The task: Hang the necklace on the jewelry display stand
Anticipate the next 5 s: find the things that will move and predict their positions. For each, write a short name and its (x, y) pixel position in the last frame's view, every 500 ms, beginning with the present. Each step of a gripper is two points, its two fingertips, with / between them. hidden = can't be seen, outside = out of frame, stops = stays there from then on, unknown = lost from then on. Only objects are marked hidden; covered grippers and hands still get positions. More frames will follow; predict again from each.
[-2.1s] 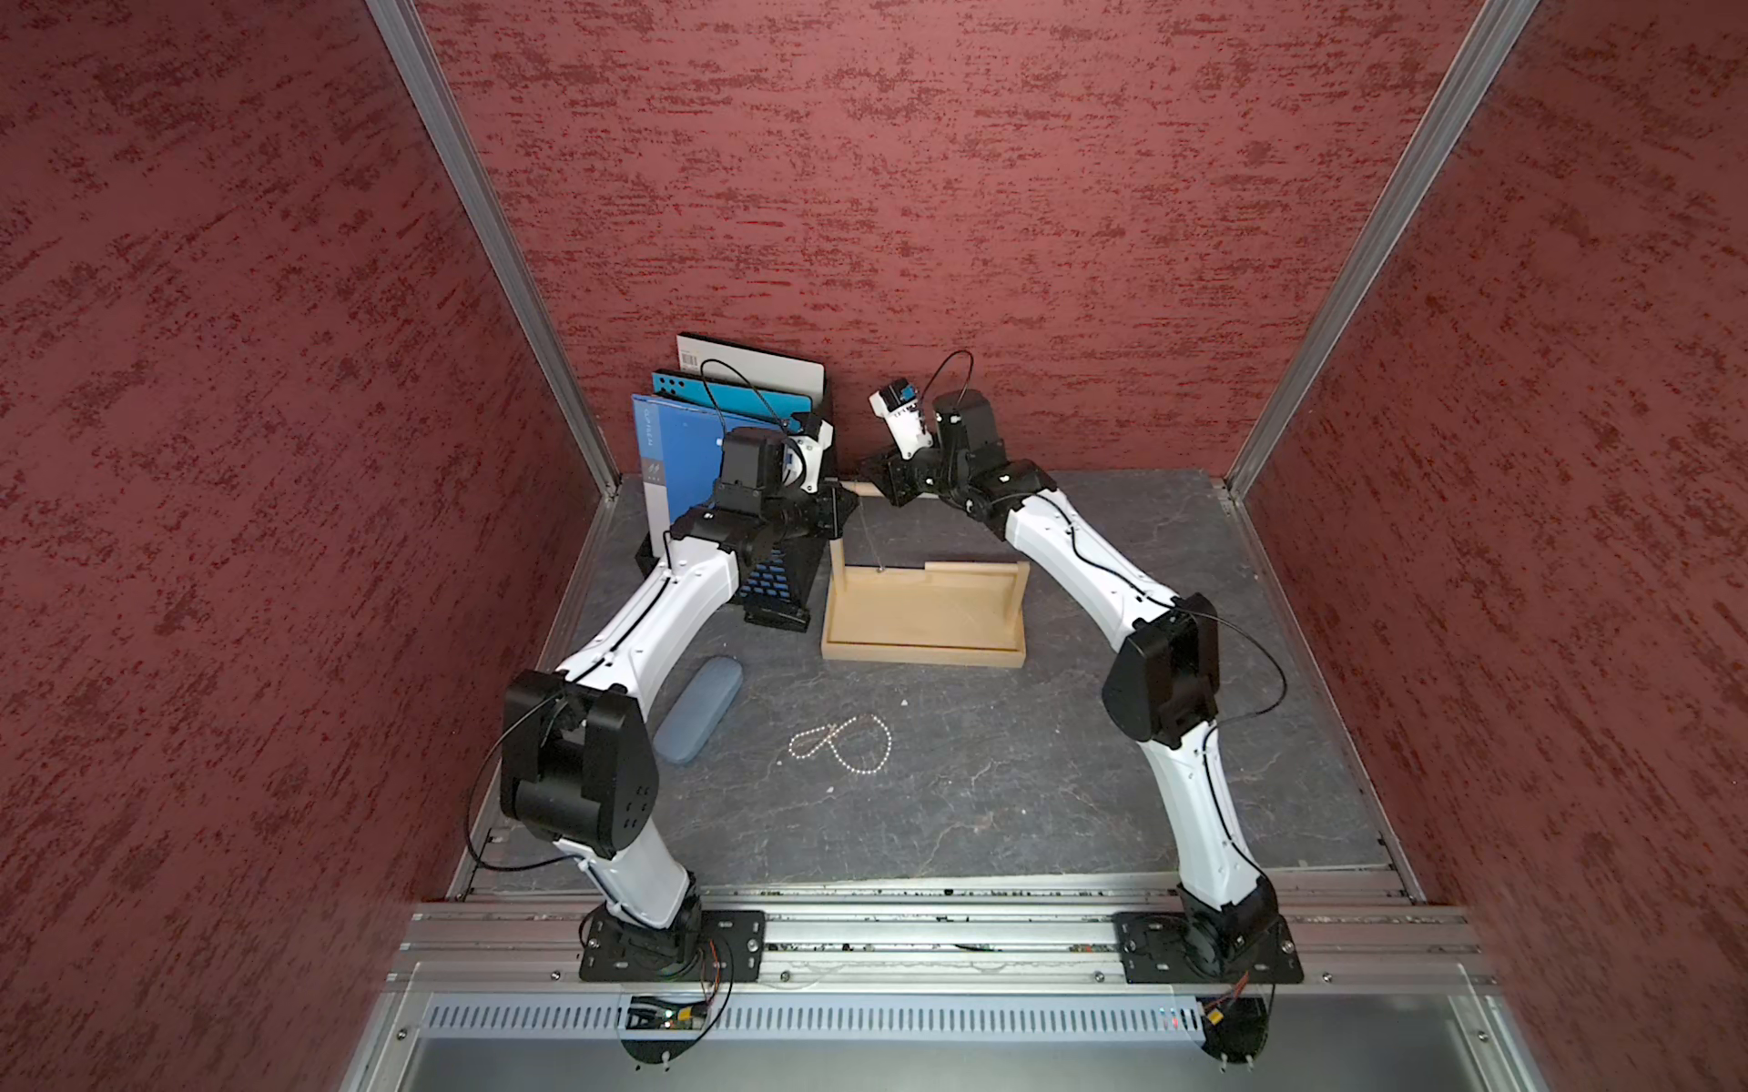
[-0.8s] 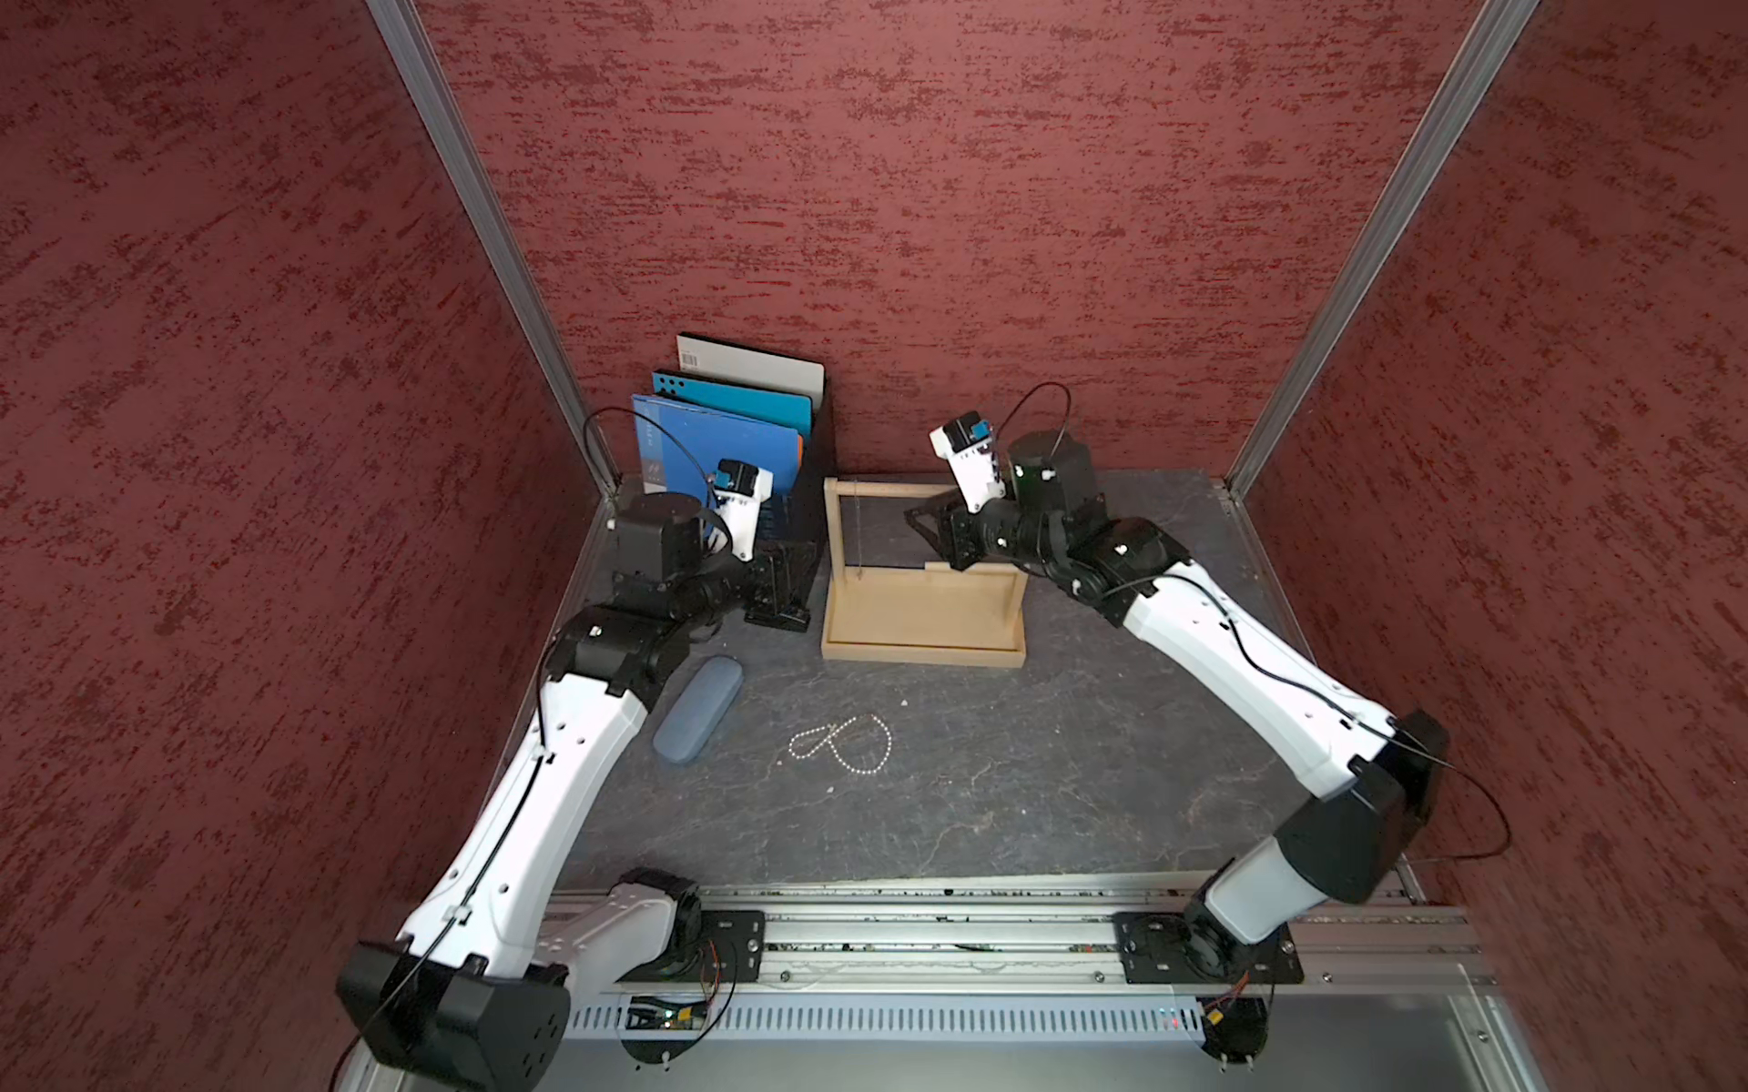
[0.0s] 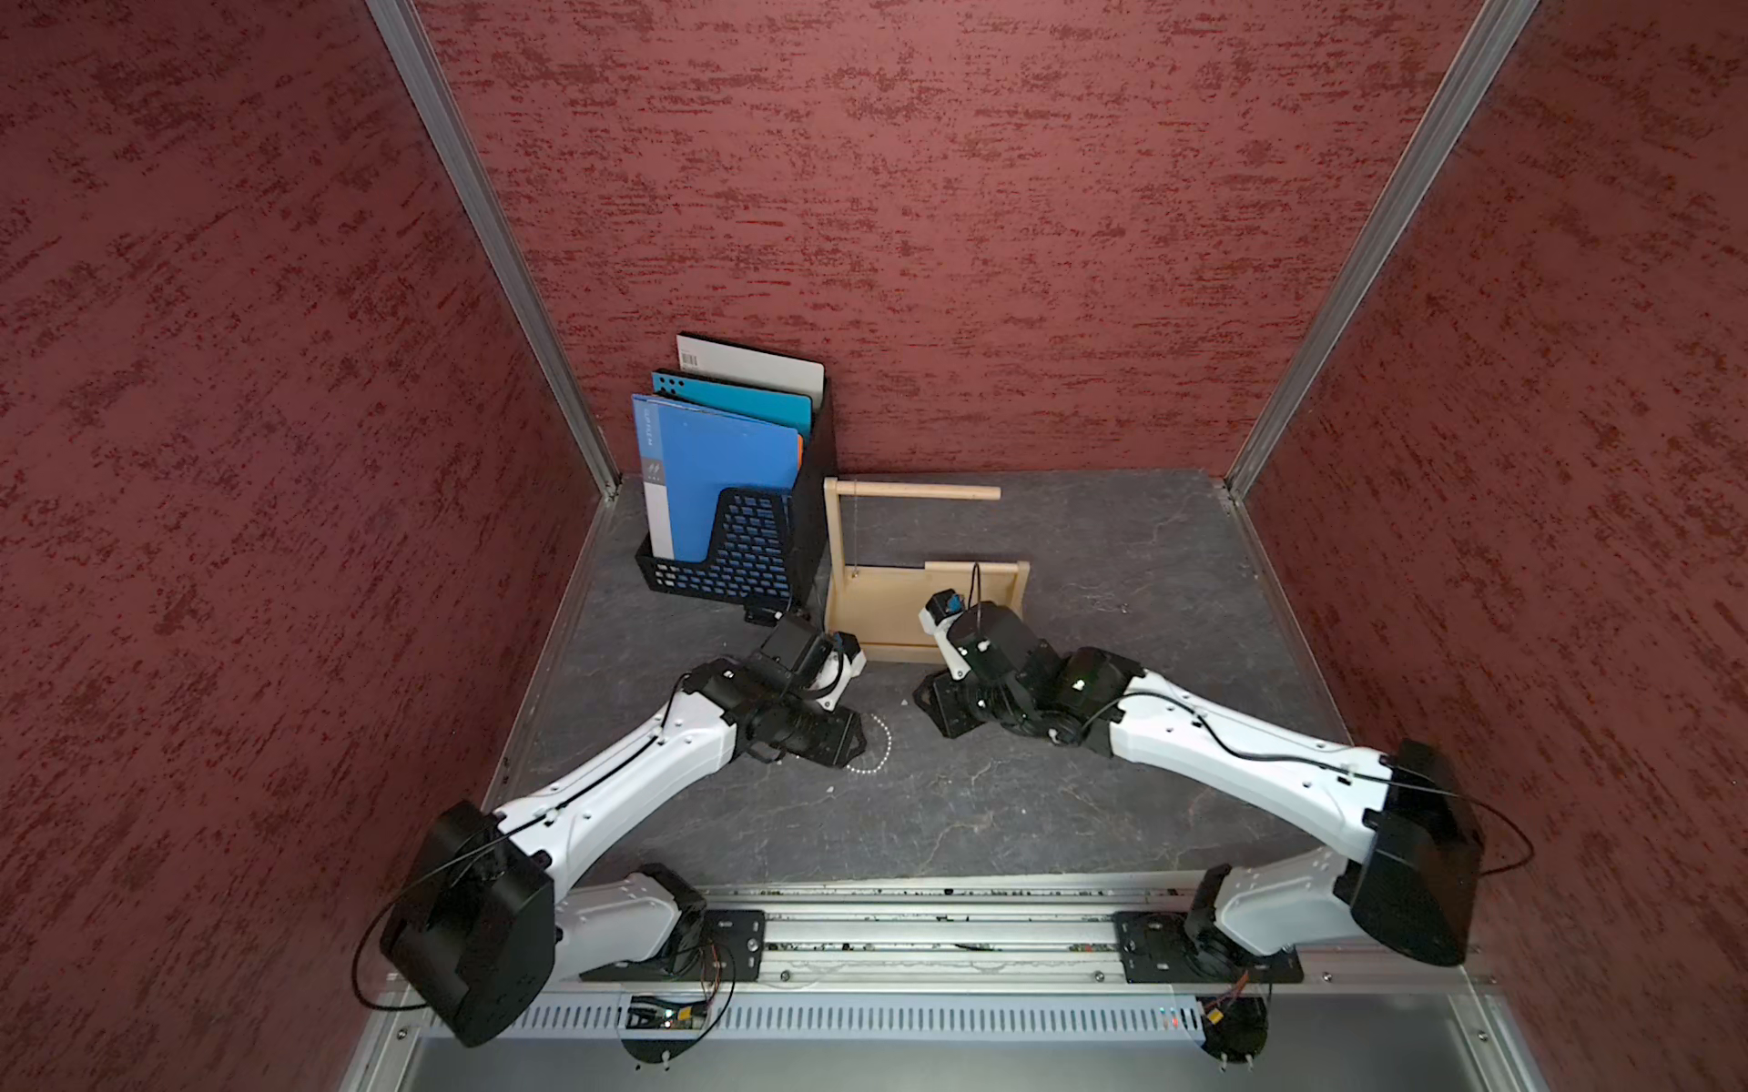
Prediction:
white pearl necklace: (844, 745) (844, 745) (844, 745) (844, 745) (845, 745) (847, 745) hidden (937, 640) (945, 631) (951, 630) (946, 612)
robot's left gripper: (839, 740)/(862, 748) (785, 741)/(803, 736) (796, 724)/(815, 719) (787, 728)/(809, 722) (787, 726)/(810, 720) (790, 709)/(815, 706) (840, 666)/(866, 675) (903, 626)/(926, 637) (931, 620)/(947, 629) (932, 619)/(935, 620) (919, 600)/(922, 601)
robot's right gripper: (915, 699)/(936, 690) (889, 726)/(911, 715) (883, 736)/(904, 724) (883, 751)/(900, 739) (890, 748)/(895, 744) (912, 710)/(914, 709) (936, 625)/(938, 623) (953, 584)/(956, 583) (954, 584)/(957, 582) (963, 579)/(966, 577) (982, 579)/(985, 577)

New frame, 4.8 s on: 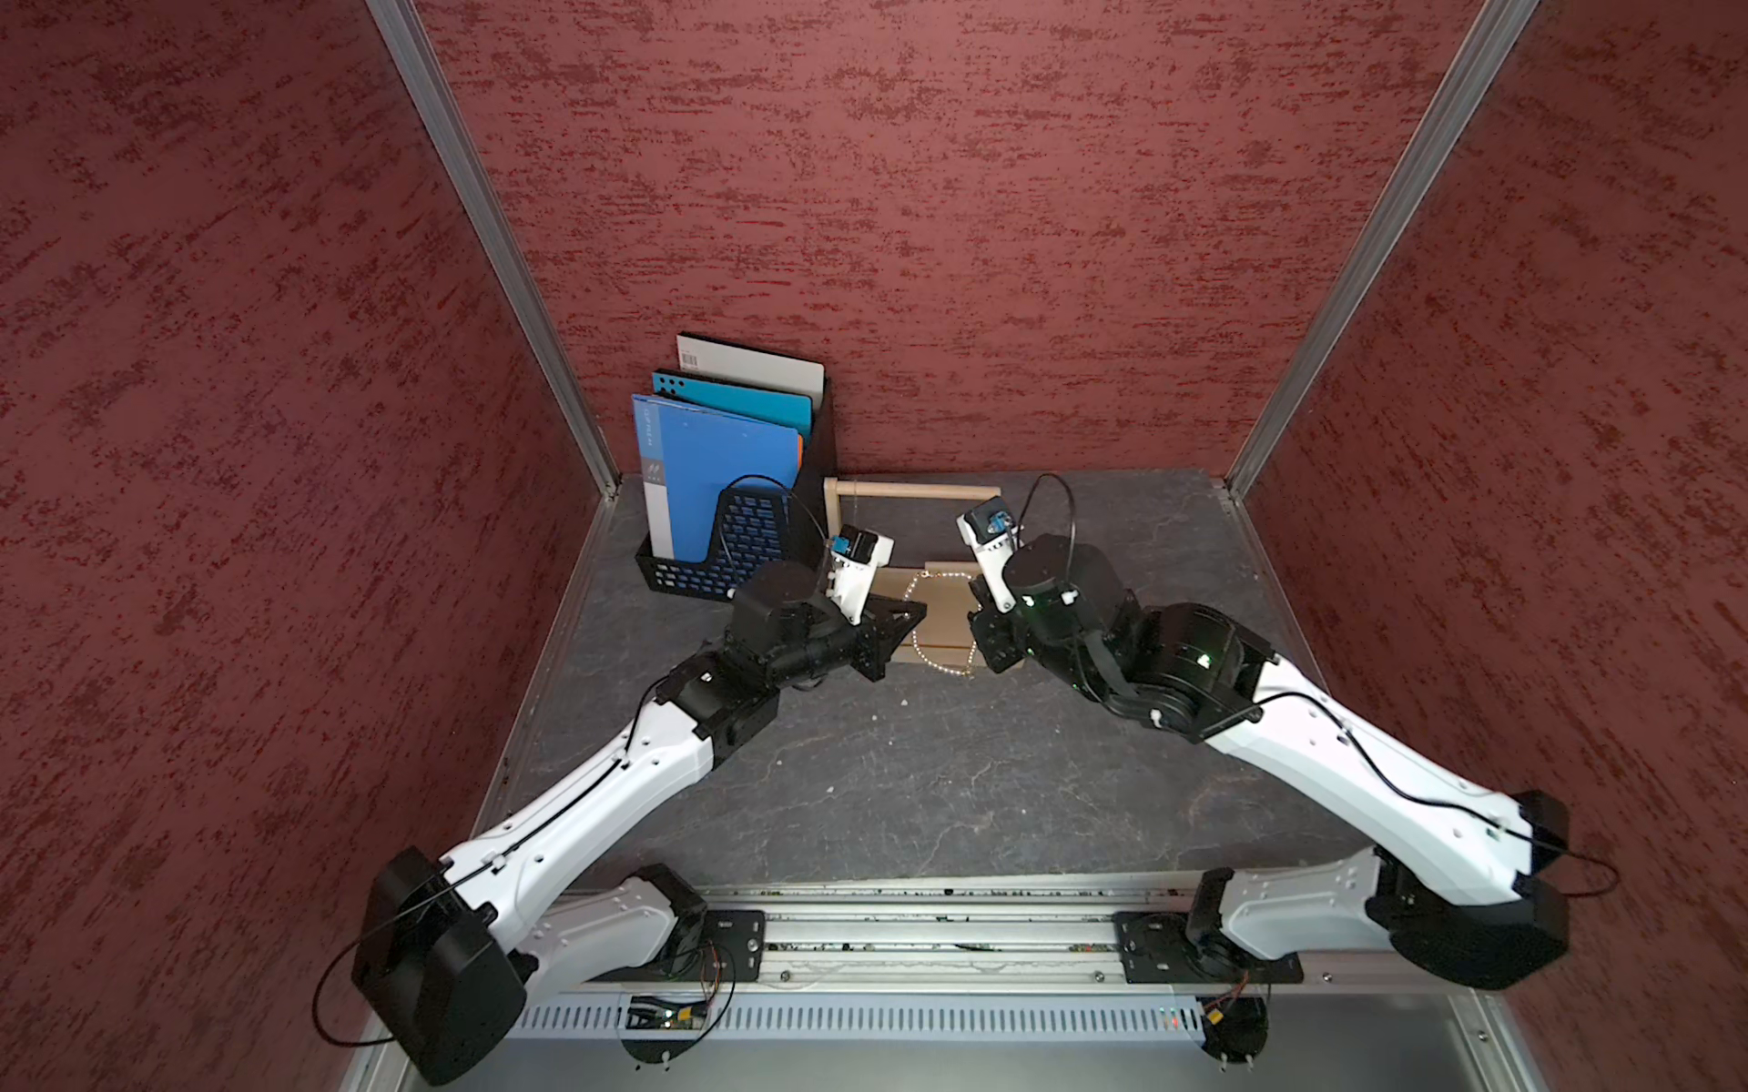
white pearl necklace: (942, 622) (953, 592) (970, 560) (986, 516) (990, 503) (962, 497) (922, 494) (888, 496) (890, 511) stops
robot's left gripper: (921, 610)/(923, 611) (925, 572)/(927, 574) (954, 534)/(956, 535) (979, 498)/(981, 499) (996, 482)/(998, 483) (967, 486)/(969, 486) (912, 477)/(914, 477) (873, 496)/(875, 496) (879, 504)/(880, 504) stops
robot's right gripper: (976, 585)/(979, 583) (1000, 557)/(1003, 556) (1008, 512)/(1011, 511) (1019, 468)/(1022, 468) (1020, 446)/(1023, 446) (985, 432)/(987, 432) (930, 426)/(932, 425) (907, 446)/(909, 445) stops

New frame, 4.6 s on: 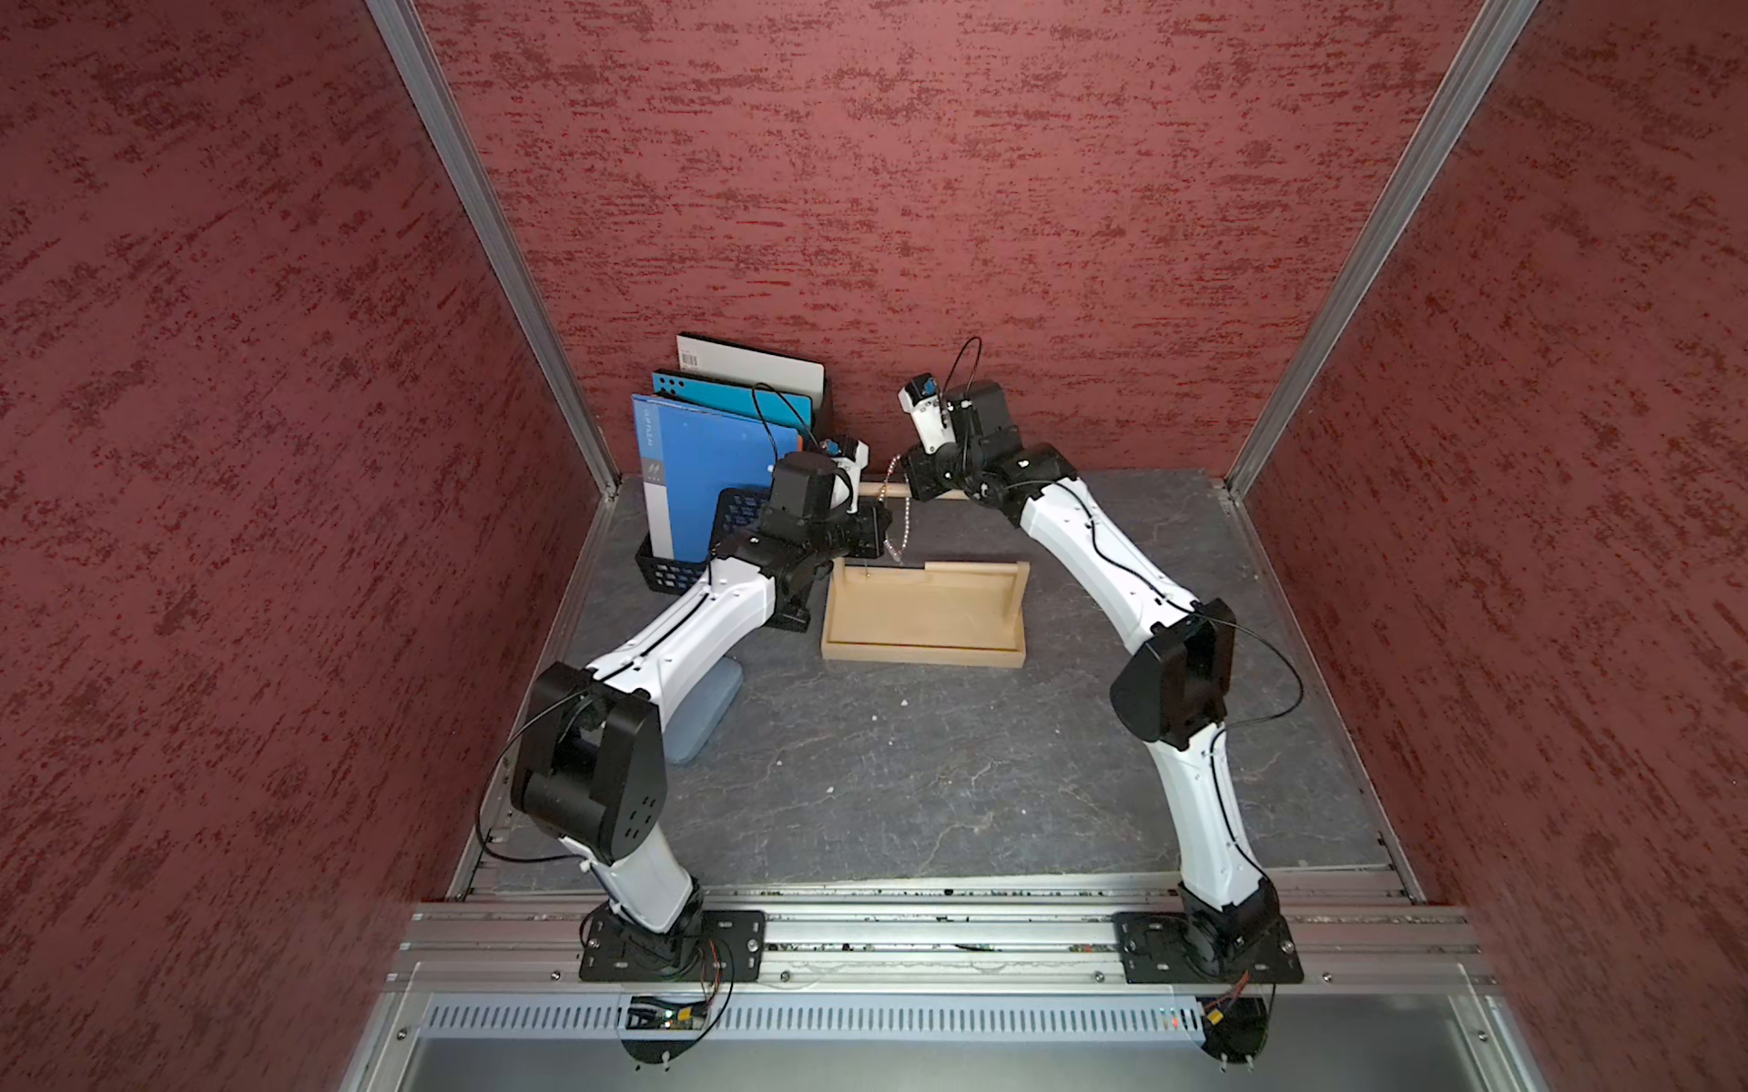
white pearl necklace: (896, 508) (899, 508) (899, 513) (885, 535) stops
robot's left gripper: (887, 517)/(889, 517) (889, 509)/(891, 510) (889, 511)/(891, 511) (888, 514)/(891, 514) (886, 517)/(890, 517) (880, 518)/(894, 520) (878, 515)/(894, 516) (863, 481)/(883, 485) (815, 531)/(837, 535) (846, 643)/(865, 643) (888, 640)/(906, 641)
robot's right gripper: (911, 457)/(913, 456) (913, 452)/(915, 451) (912, 459)/(916, 457) (909, 459)/(918, 454) (912, 454)/(922, 449) (918, 442)/(929, 437) (946, 457)/(959, 453) (1004, 486)/(1020, 483) (1103, 573)/(1123, 576) (1106, 622)/(1122, 627) (1117, 587)/(1133, 592)

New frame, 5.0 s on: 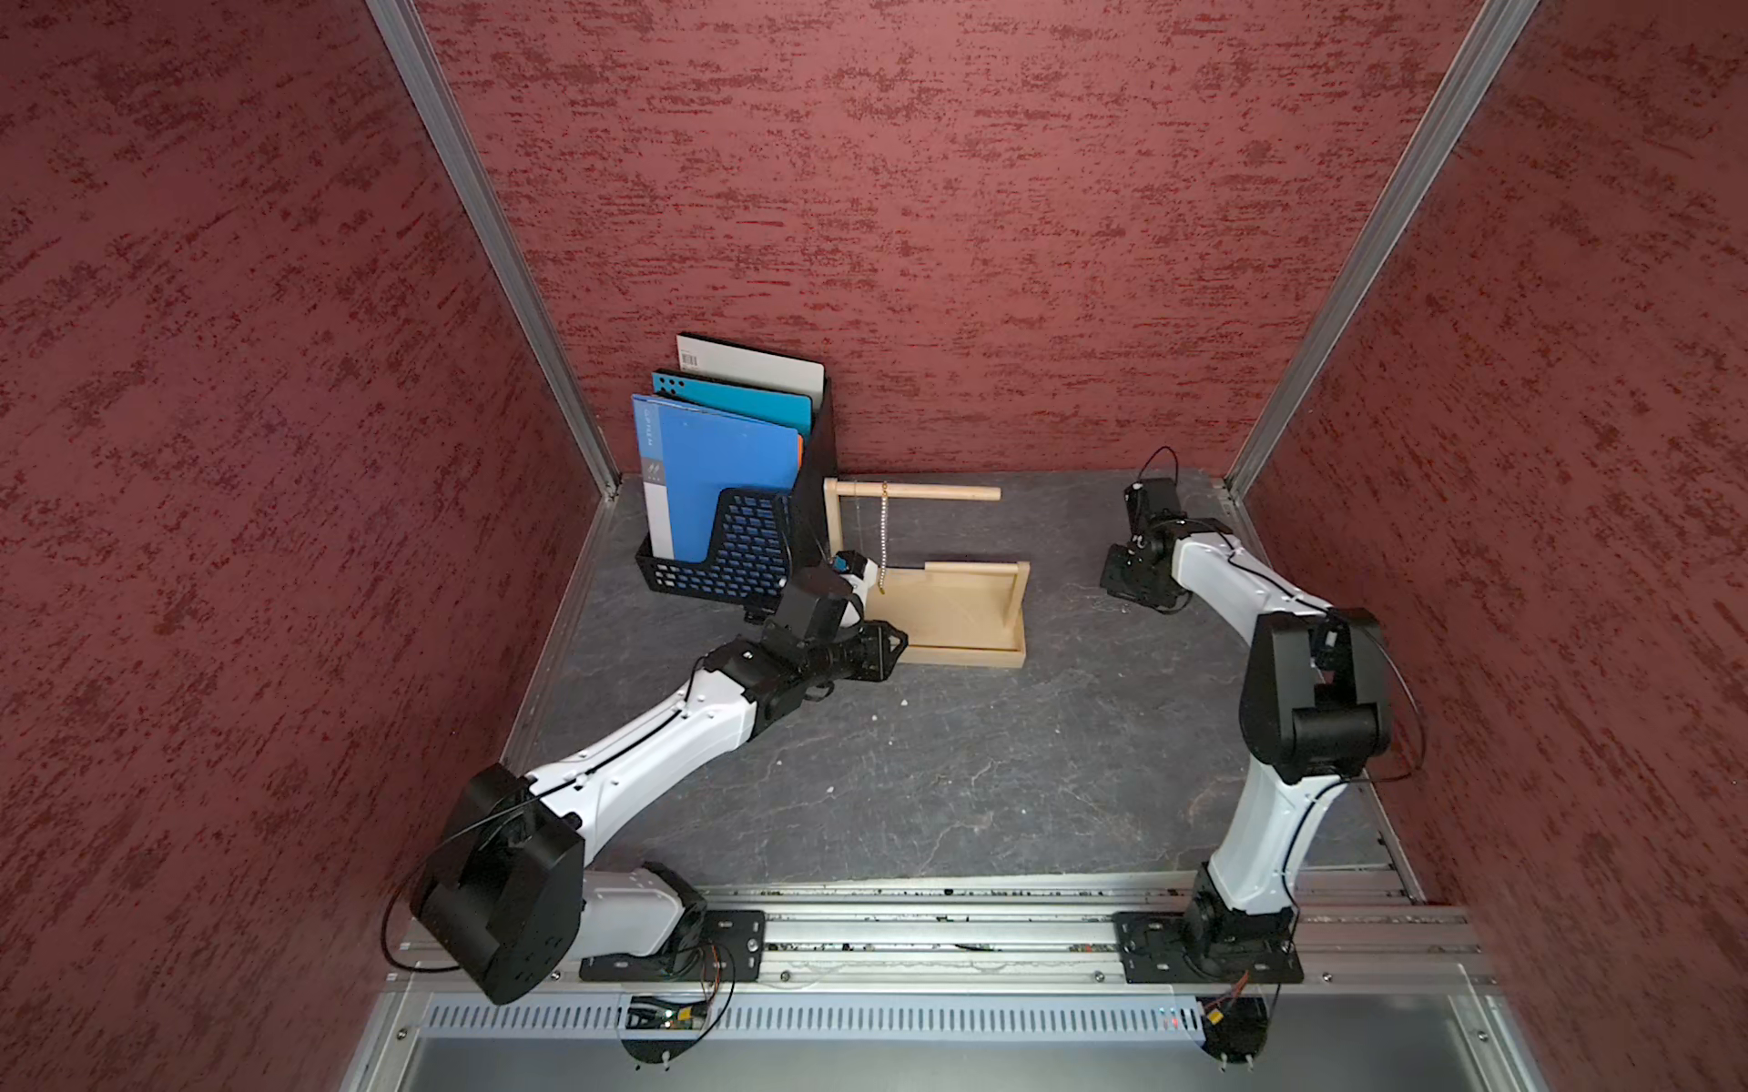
robot's left gripper: (888, 640)/(907, 641) (893, 645)/(912, 647) (900, 641)/(918, 643) (904, 638)/(922, 640) (902, 640)/(920, 642) (959, 679)/(978, 687) (975, 702)/(995, 713) stops
robot's right gripper: (1117, 587)/(1133, 592) (1095, 598)/(1107, 601) (1091, 602)/(1104, 604) (1097, 650)/(1098, 650) (1073, 766)/(1093, 771) (1078, 693)/(1097, 698) (1072, 732)/(1092, 735) (1068, 742)/(1077, 743) (1073, 727)/(1085, 729) (1075, 734)/(1088, 736) (1083, 737)/(1083, 737)

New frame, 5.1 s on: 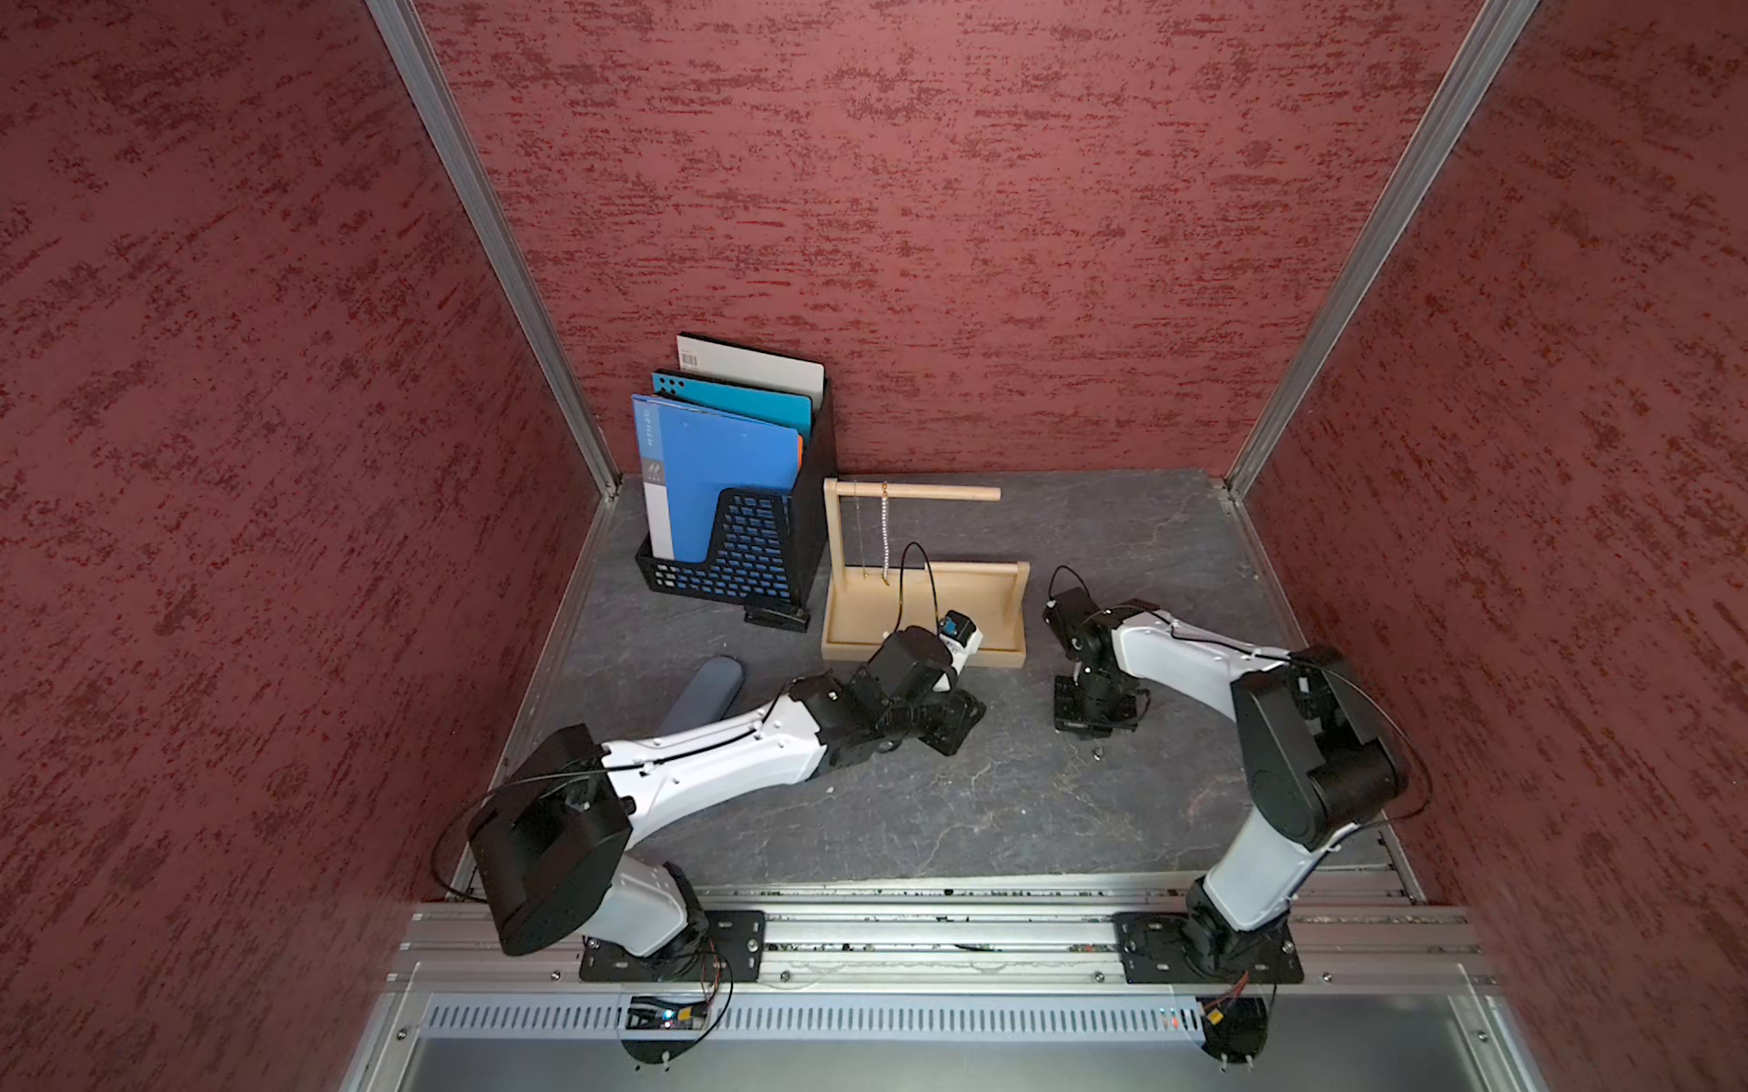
thin chain necklace with pendant: (1082, 743) (1079, 734) (1066, 703) (1073, 694) (1073, 691) (1073, 691) (1073, 691) (1062, 690) (1012, 658) (958, 624) (955, 645)
robot's left gripper: (961, 699)/(982, 711) (959, 697)/(980, 709) (974, 680)/(996, 694) (1031, 683)/(1050, 698) (1059, 671)/(1075, 684) (1065, 666)/(1082, 678) (1075, 672)/(1077, 674) (1056, 670)/(1056, 670) (1013, 599)/(1013, 599) (972, 580)/(972, 580) (967, 582)/(967, 582)
robot's right gripper: (1083, 736)/(1083, 736) (1077, 706)/(1077, 706) (1081, 662)/(1082, 662) (1087, 643)/(1087, 643) (1089, 642)/(1090, 643) (1092, 642)/(1092, 642) (1092, 642)/(1093, 642) (1099, 638)/(1099, 639) (1075, 628)/(1096, 632) (1008, 613)/(1024, 605) (952, 633)/(964, 619)

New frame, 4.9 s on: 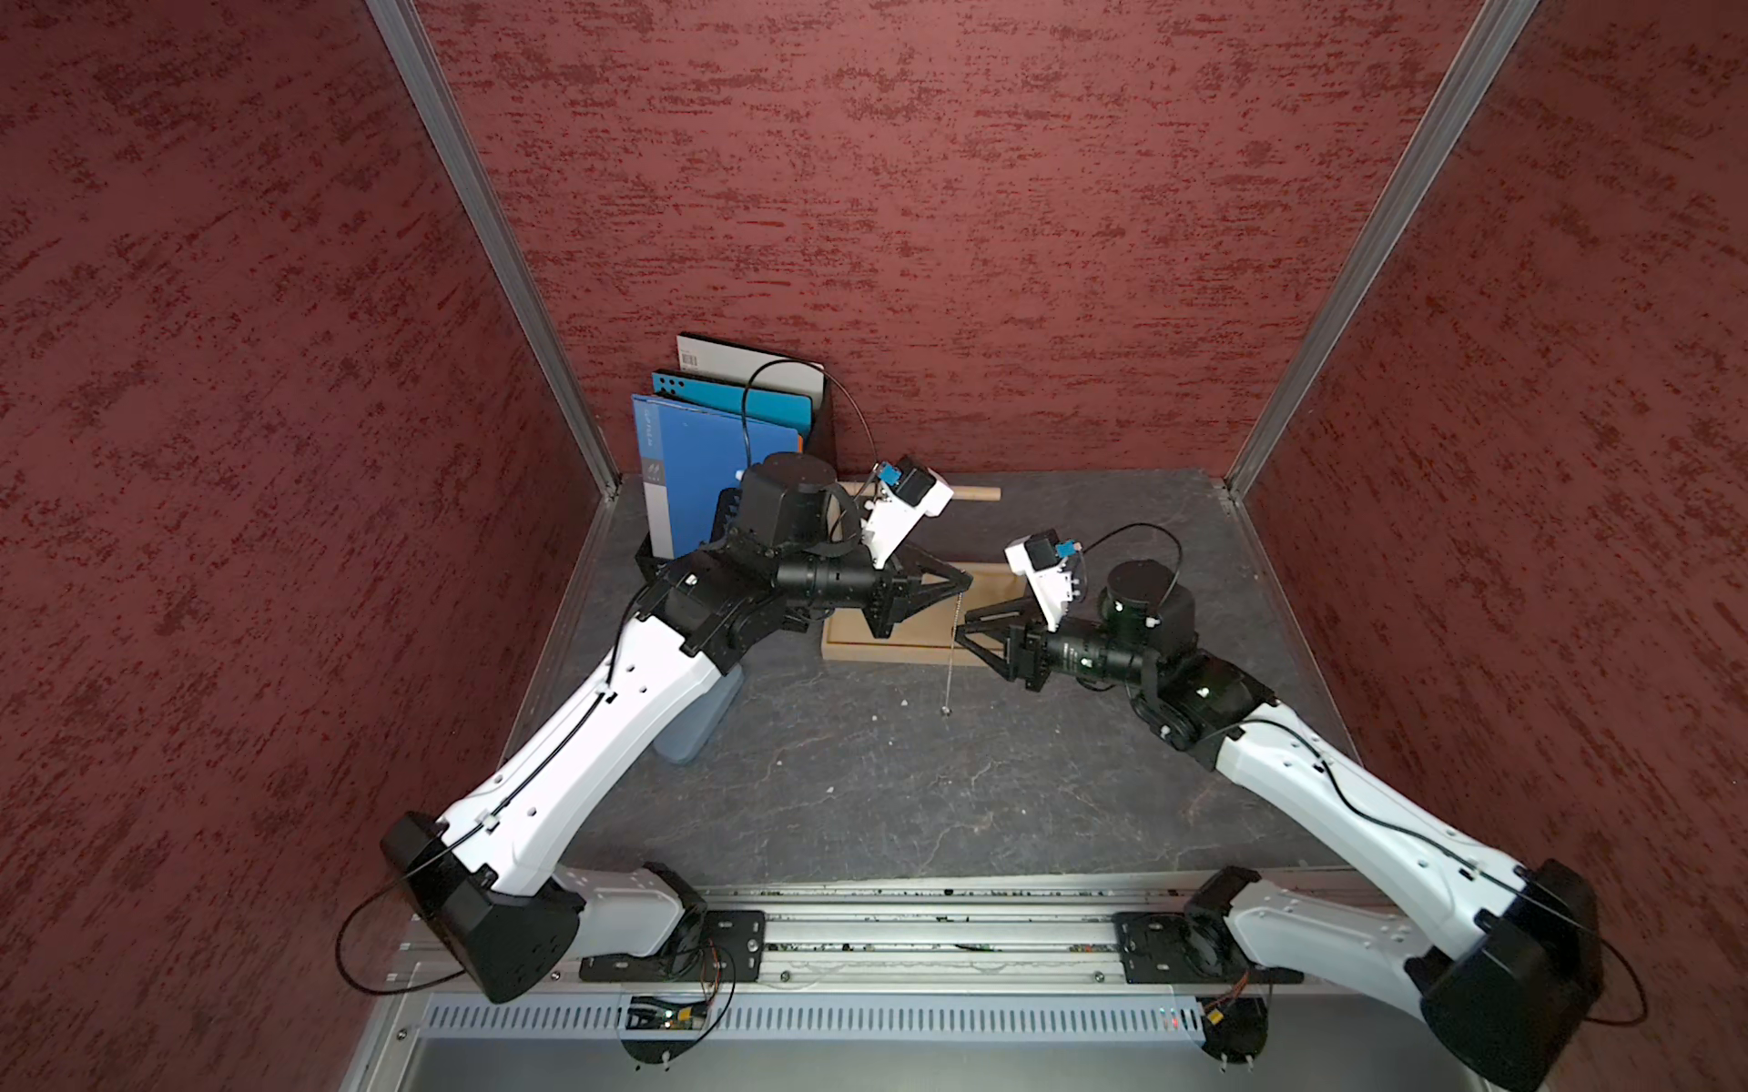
thin chain necklace with pendant: (953, 650) (964, 628) (945, 631) (964, 655) (945, 634) (940, 628) (950, 626) (948, 617) (972, 583) stops
robot's left gripper: (967, 582)/(967, 582) (966, 581)/(966, 581) (966, 584)/(966, 584) (963, 588)/(963, 588) (962, 591)/(962, 591) (943, 586)/(943, 586) (936, 584)/(936, 584) (933, 592)/(933, 592) (939, 597)/(939, 597) (938, 591)/(938, 591) (938, 578)/(938, 578)
robot's right gripper: (953, 632)/(965, 619) (970, 636)/(981, 623) (949, 644)/(958, 633) (949, 640)/(958, 629) (937, 634)/(939, 632) (958, 606)/(958, 606) (967, 598)/(968, 597) (992, 582)/(992, 582) (1002, 545)/(1003, 545) (1002, 528)/(1002, 528) (1011, 527)/(1011, 526)

